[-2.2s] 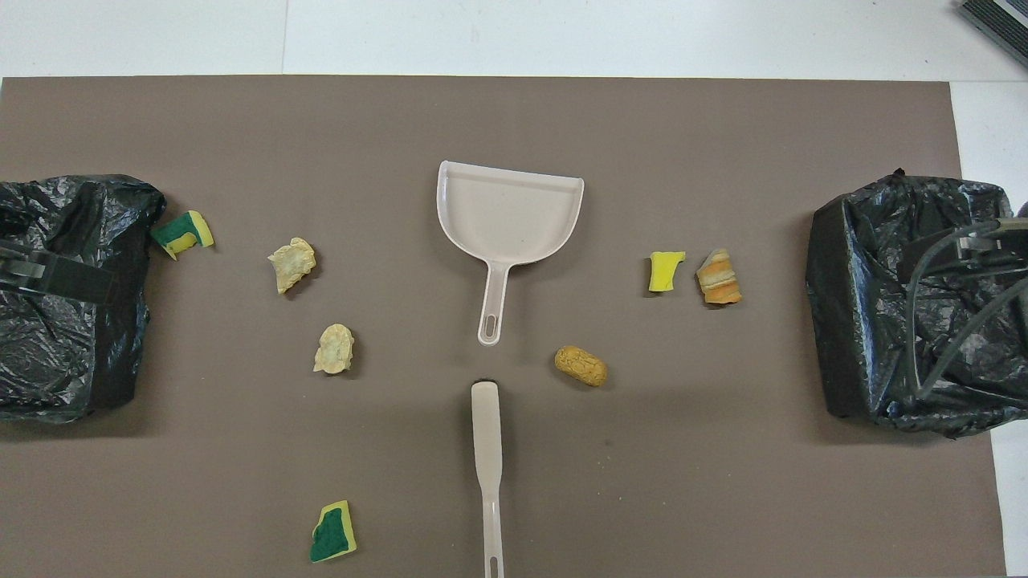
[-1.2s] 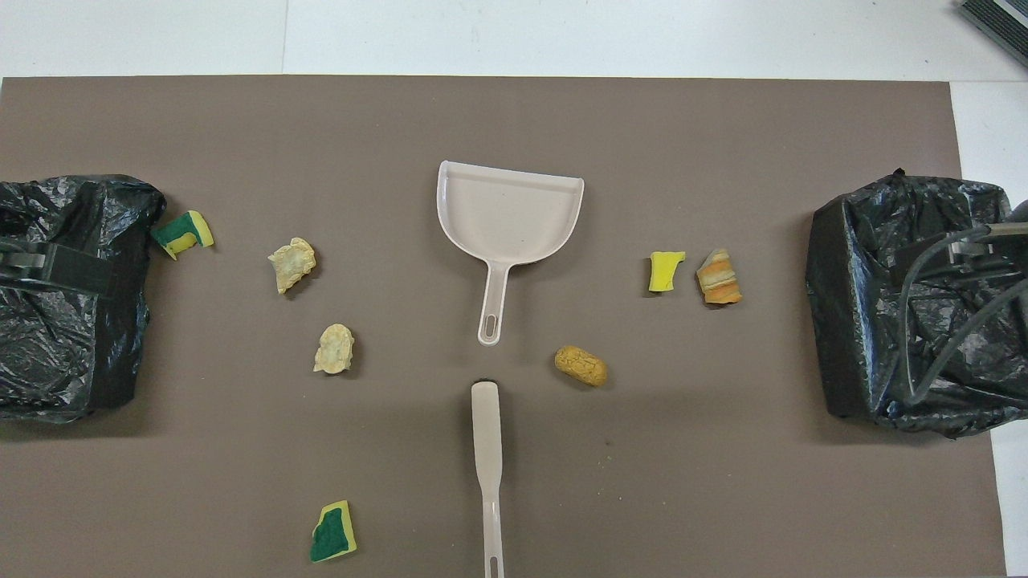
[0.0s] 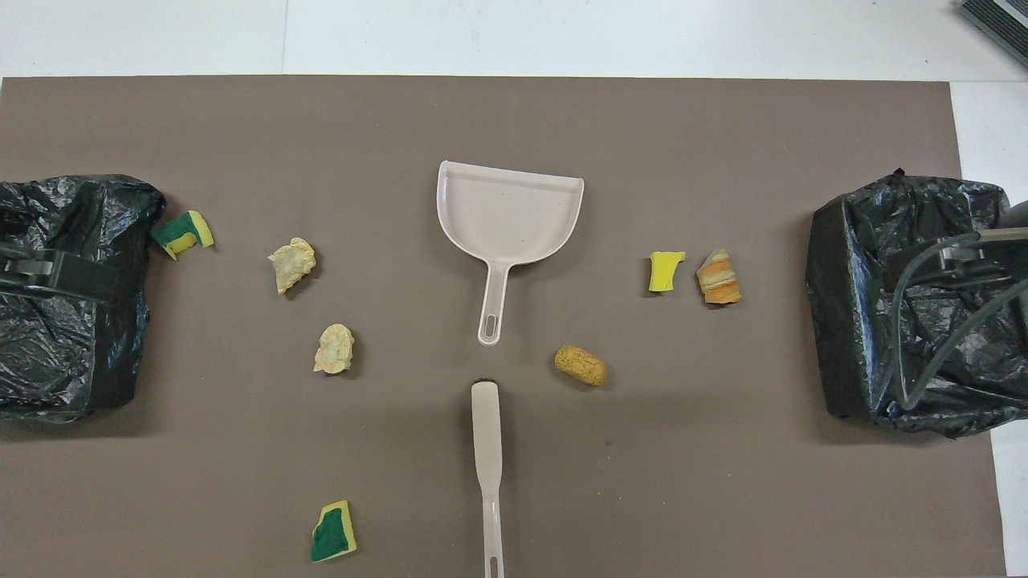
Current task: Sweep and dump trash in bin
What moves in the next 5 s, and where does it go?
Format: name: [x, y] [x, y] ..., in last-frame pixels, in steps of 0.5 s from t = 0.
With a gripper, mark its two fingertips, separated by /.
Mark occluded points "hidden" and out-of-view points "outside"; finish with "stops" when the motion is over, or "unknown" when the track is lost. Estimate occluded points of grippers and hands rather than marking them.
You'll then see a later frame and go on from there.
beige dustpan: [508, 225] [508, 225] [508, 225] [508, 225] [508, 225] [508, 225] [508, 225] [511, 224] [514, 223] [518, 219] [528, 209]
beige hand brush: [488, 477] [488, 477] [488, 477] [488, 477] [488, 477] [488, 477] [488, 477] [487, 477] [485, 477] [444, 459] [368, 417]
robot's left gripper: [107, 292]/[4, 283] [147, 341]/[47, 333] [303, 393]/[217, 379] [407, 440]/[332, 428] [499, 500]/[431, 500] [524, 519]/[460, 522] [524, 521]/[462, 523] [503, 518]/[480, 519] [496, 520]/[480, 521] [473, 516]/[456, 519] [386, 453]/[368, 458]
robot's right gripper: [980, 281]/[890, 282] [953, 299]/[865, 303] [886, 300]/[804, 309] [777, 275]/[705, 280] [668, 278]/[602, 274] [585, 291]/[522, 283] [532, 303]/[473, 292] [511, 301]/[483, 296] [512, 298]/[492, 295] [515, 298]/[496, 295] [552, 280]/[532, 281]

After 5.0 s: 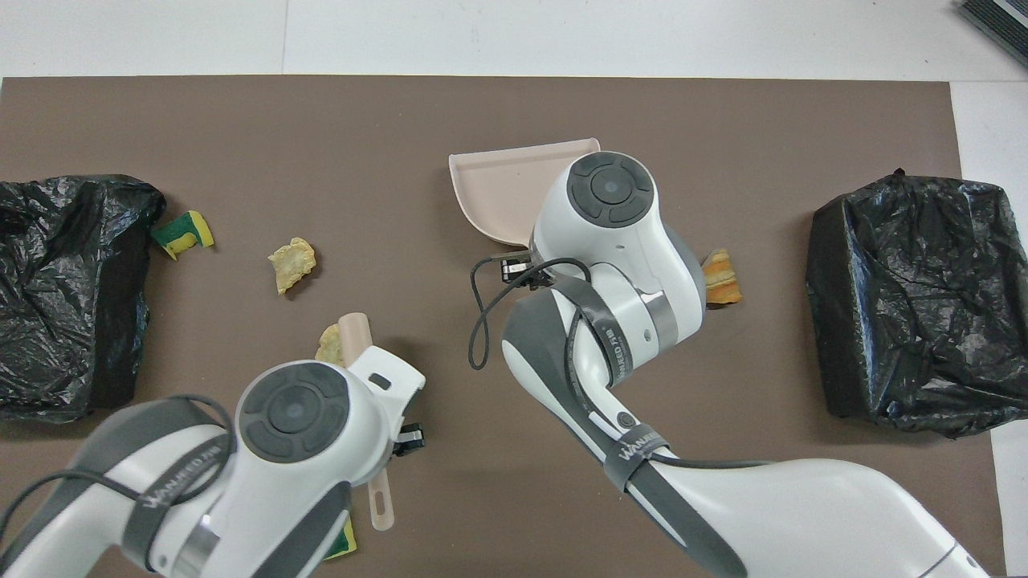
beige dustpan: [528, 209] [524, 226] [519, 275] [511, 317] [498, 332] stops
beige hand brush: [368, 417] [247, 358] [178, 301] [130, 260] [145, 268] [193, 292] [246, 317] [318, 338] [394, 358] [444, 360] [438, 345]
notched green and yellow sponge piece: [183, 234] [183, 234] [183, 234] [183, 234] [191, 234] [234, 255] [282, 279] [359, 303] [440, 328] [480, 335] [471, 341]
pale angular bread chunk: [291, 263] [291, 263] [291, 263] [291, 263] [291, 263] [300, 262] [310, 260] [375, 273] [450, 287] [496, 297] [494, 300]
pale oval bread piece: [334, 348] [334, 348] [334, 348] [334, 348] [334, 348] [334, 348] [334, 348] hidden hidden hidden [361, 360]
robot's left gripper: [386, 453]/[368, 458] [256, 391]/[236, 395] [159, 329]/[138, 329] [126, 294]/[106, 291] [141, 301]/[122, 298] [197, 333]/[179, 331] [248, 354]/[231, 353] [316, 368]/[300, 365] [394, 393]/[378, 390] [453, 397]/[436, 396] [443, 378]/[427, 380]
robot's right gripper: [552, 280]/[532, 281] [590, 288]/[574, 299] [598, 295]/[592, 314] [603, 310]/[601, 330] [580, 320]/[579, 340] stops

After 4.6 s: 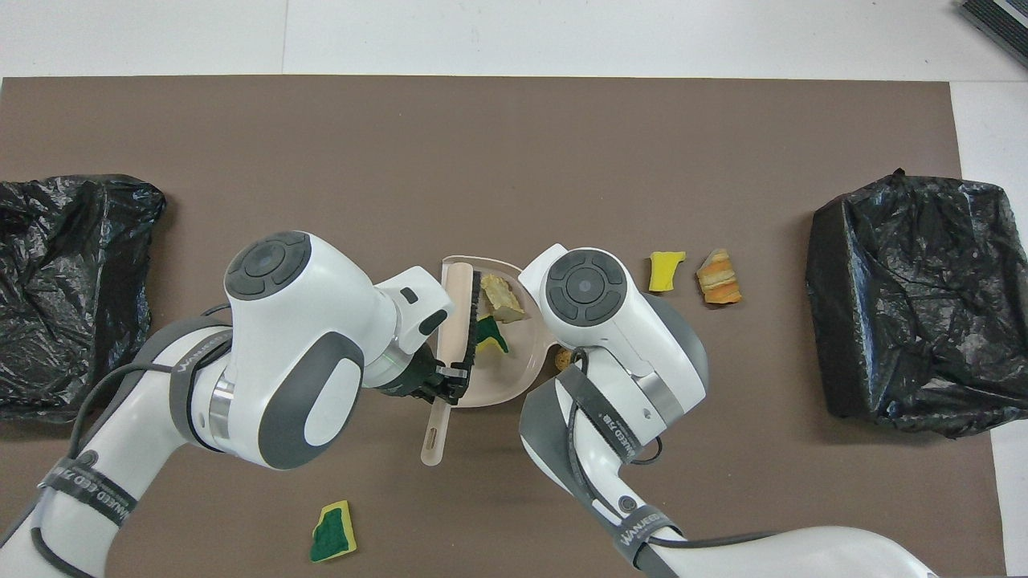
beige dustpan: [501, 334] [501, 336] [500, 337] [502, 348] stops
beige hand brush: [451, 360] [435, 342] [410, 345] [341, 394] [312, 430] [321, 413] [402, 400] [452, 382] [391, 365] [321, 357] [274, 385]
notched green and yellow sponge piece: [485, 336] [469, 342] [466, 345] [474, 358] [477, 364] [477, 364] [495, 367] [506, 368] stops
pale angular bread chunk: [501, 297] [493, 300] [487, 302] [488, 313] [488, 320] [488, 320] [491, 320] stops
pale oval bread piece: hidden [361, 360] hidden [361, 360] [358, 361] [349, 360] [425, 340] [474, 326] stops
robot's left gripper: [453, 394]/[436, 394] [442, 376]/[426, 378] [414, 379]/[398, 381] [330, 422]/[312, 424] [312, 466]/[295, 467] [327, 448]/[311, 449] [417, 434]/[402, 436] [477, 412]/[464, 417] [412, 394]/[400, 403] [325, 385]/[312, 393] [272, 410]/[255, 416]

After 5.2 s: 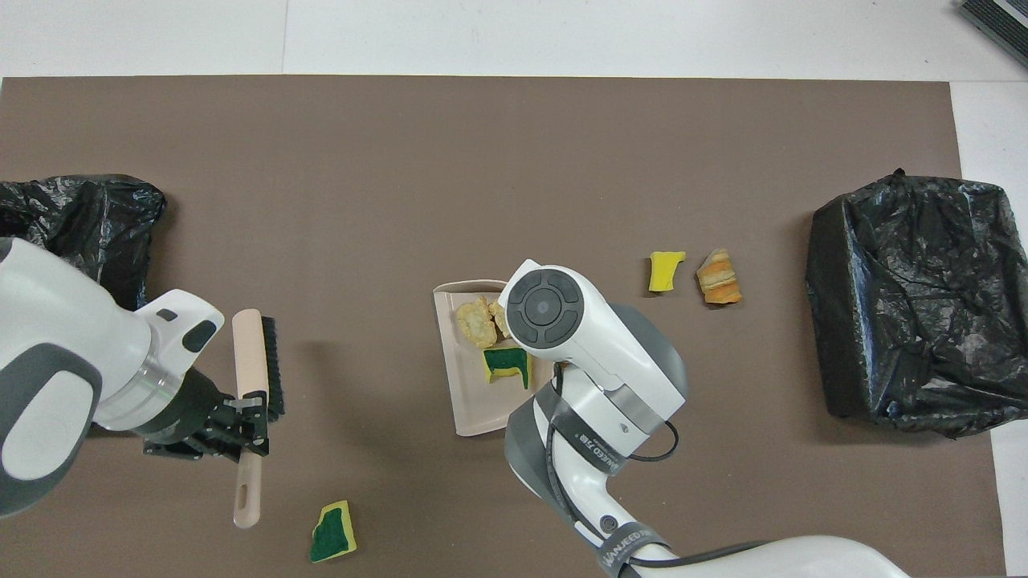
beige hand brush: [252, 413] [256, 479] [260, 546] [269, 556] [286, 552] [309, 545] [339, 530] [381, 502] [390, 481] [374, 487] [363, 511]
green and yellow sponge wedge: [332, 531] [332, 531] [332, 531] [332, 531] [332, 531] [333, 531] [347, 521] [372, 505] [379, 483] stops
robot's left gripper: [261, 445]/[242, 451] [267, 565]/[247, 574] outside outside outside outside [354, 574]/outside [409, 527]/[395, 536] [424, 507]/[410, 518] [397, 506]/[382, 518] [388, 550]/[373, 561]

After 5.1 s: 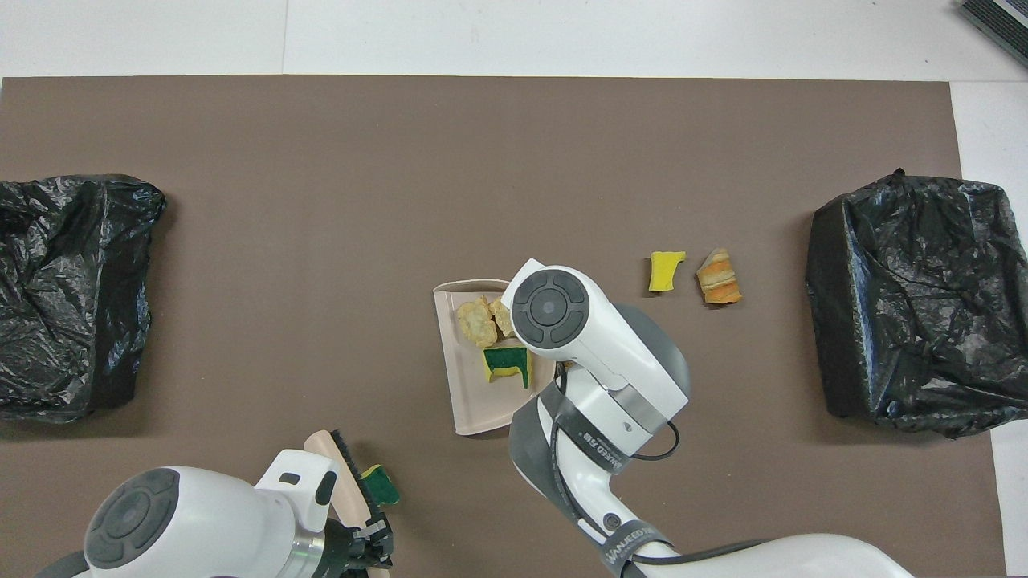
beige hand brush: [360, 519] [329, 527] [313, 527] [324, 490] [396, 460] [430, 434] [450, 408] [477, 374] [470, 327] [450, 278] [437, 253]
green and yellow sponge wedge: [376, 487] [352, 491] [339, 493] [344, 485] [421, 434] [456, 404] [477, 377] [502, 351] [498, 324] [483, 297] [479, 302]
robot's left gripper: [384, 559]/[368, 570] [348, 569]/outside [328, 570]/[311, 576] [342, 524]/[326, 531] [419, 489]/[404, 496] [463, 457]/[449, 467] [479, 434]/[466, 445] [511, 398]/[497, 406] [499, 356]/[484, 363] [470, 316]/[455, 321] [460, 288]/[445, 292]

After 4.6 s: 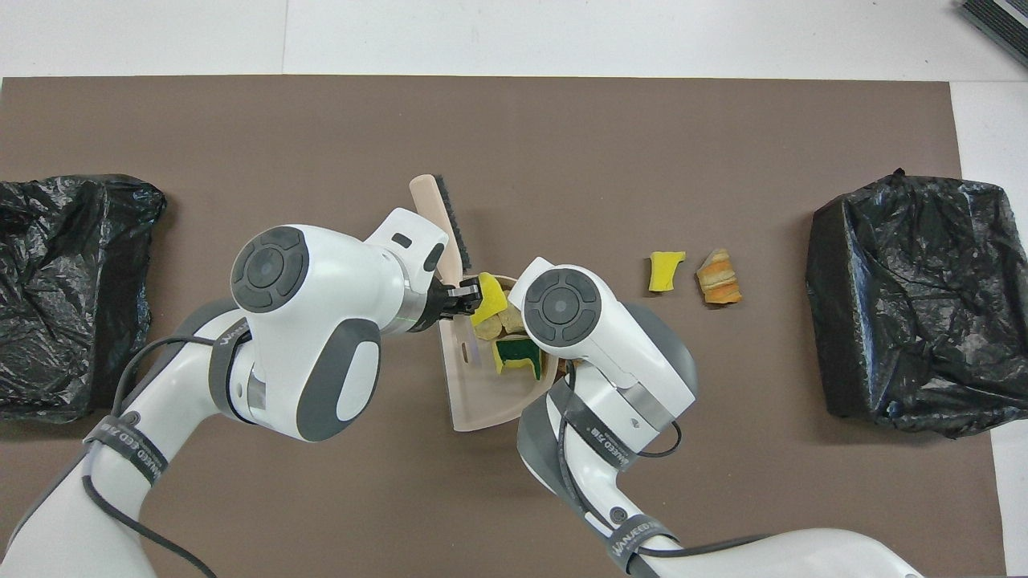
beige dustpan: [503, 350] [503, 350] [516, 331] [598, 292] [710, 241] [867, 233] [962, 267] [986, 294] [1004, 301] [1007, 285] [1010, 257]
beige hand brush: [448, 267] [432, 247] [398, 300] [389, 416] [379, 483] [431, 504] [461, 519] stops
notched green and yellow sponge piece: [517, 356] [517, 356] [530, 339] [610, 305] [721, 258] [872, 260] [980, 289] [1005, 307] [1018, 313] [1013, 297] [994, 283]
green and yellow sponge wedge: [485, 299] [477, 303] [487, 284] [569, 238] [691, 183] [859, 177] [953, 212] [903, 266] [883, 285] stops
pale angular bread chunk: [512, 315] [512, 315] [527, 295] [614, 257] [731, 210] [890, 215] [997, 241] [991, 264] [939, 300] [890, 326] [890, 326]
pale oval bread piece: [488, 320] [485, 320] [498, 302] [578, 260] [692, 210] [850, 206] [953, 239] [930, 280] [924, 298] stops
robot's left gripper: [468, 305]/[453, 310] [449, 285]/[433, 289] [408, 339]/[390, 341] [395, 448]/[376, 448] [383, 530]/[365, 529] [431, 556]/[413, 553] [469, 573]/[452, 573] [476, 570]/[459, 570] [492, 560]/[435, 562] [466, 457]/[403, 463] [390, 371]/[318, 381]
robot's right gripper: [592, 318]/[595, 338] [592, 318]/[595, 338] [610, 304]/[612, 324] [700, 267]/[703, 289] [829, 228]/[829, 251] [992, 245]/[989, 268] outside outside outside outside outside

